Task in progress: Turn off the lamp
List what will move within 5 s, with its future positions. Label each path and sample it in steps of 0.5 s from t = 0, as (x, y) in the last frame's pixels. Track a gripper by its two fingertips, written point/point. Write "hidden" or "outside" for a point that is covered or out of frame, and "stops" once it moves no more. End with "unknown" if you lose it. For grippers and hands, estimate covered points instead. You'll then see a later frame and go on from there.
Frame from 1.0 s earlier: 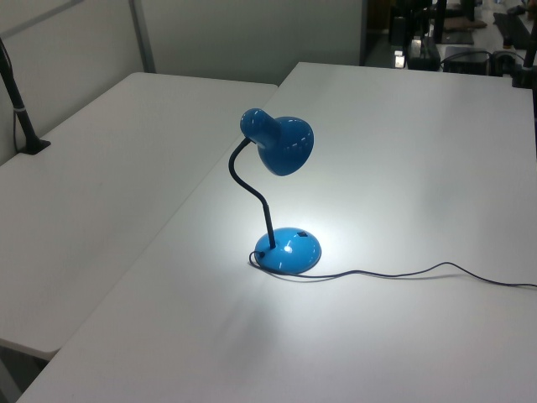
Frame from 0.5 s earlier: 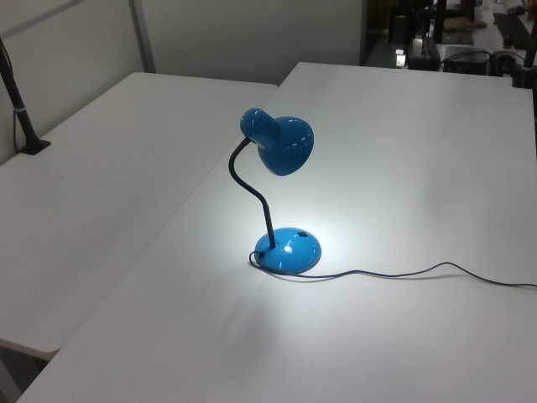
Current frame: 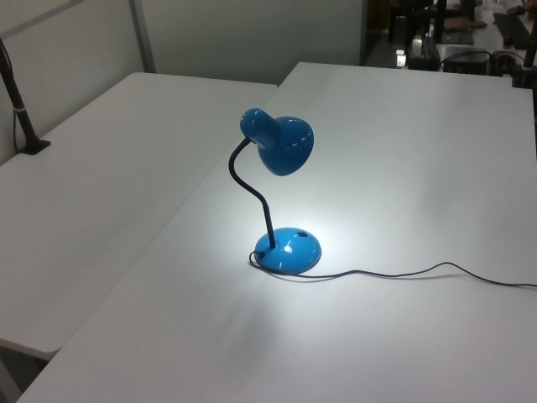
gripper: (416, 56)/(402, 67) (403, 80)/(403, 83) (360, 137)/(360, 137) (327, 193)/(327, 193) (316, 225)/(316, 225) (307, 231)/(307, 231) (306, 234)/(306, 234) (302, 231)/(302, 231) (302, 233)/(302, 233) (306, 236)/(306, 237) (328, 217)/(328, 217)

